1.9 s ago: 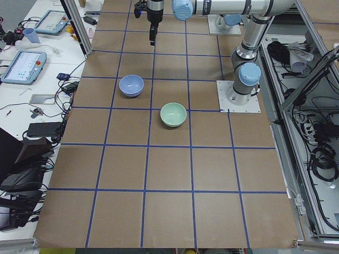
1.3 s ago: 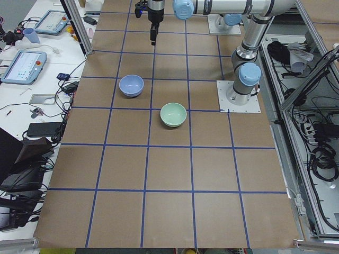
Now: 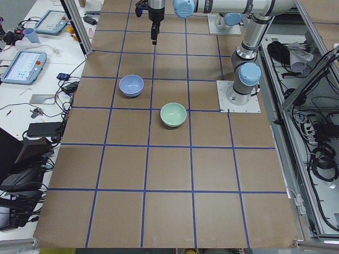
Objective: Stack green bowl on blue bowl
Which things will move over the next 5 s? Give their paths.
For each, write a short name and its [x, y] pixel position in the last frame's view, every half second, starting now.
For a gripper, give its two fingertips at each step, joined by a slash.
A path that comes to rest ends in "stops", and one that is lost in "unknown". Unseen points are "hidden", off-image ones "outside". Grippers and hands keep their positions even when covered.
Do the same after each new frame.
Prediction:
robot's left gripper: [155, 45]/[157, 35] [156, 55]/[158, 44] [158, 69]/[161, 58] [159, 83]/[161, 71] [164, 102]/[165, 88] [167, 117]/[169, 103] [169, 127]/[171, 113] [170, 132]/[172, 118] [171, 133]/[173, 119] [173, 133]/[175, 120] [175, 135]/[176, 122]

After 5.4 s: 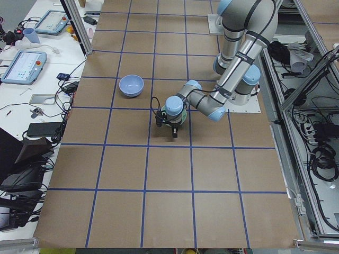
green bowl: [173, 115] [174, 115] [174, 116] [174, 115] [174, 112] [171, 109] [165, 101] [158, 94] [151, 87] [141, 80] [134, 76]
robot's left gripper: [175, 135]/[175, 121] [175, 134]/[175, 121] [175, 130]/[175, 127] [175, 129]/[175, 127] [175, 127]/[175, 125] [173, 123]/[173, 121] [172, 119]/[172, 117] [165, 113]/[165, 111] [149, 99]/[149, 98] [140, 88]/[140, 87] [135, 89]/[135, 87]

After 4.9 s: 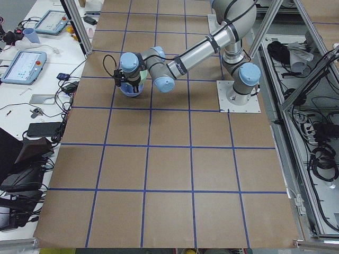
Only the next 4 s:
green bowl: [134, 76] [133, 78] [132, 81] [131, 84] stops
robot's left gripper: [137, 88]/[136, 87] [133, 90]/[132, 88] [132, 90]/[132, 89] [133, 92]/[132, 84] [134, 90]/[133, 77] [140, 72]/[140, 61] [147, 53]/[149, 42] [156, 41]/[158, 30] [158, 41]/[161, 31]

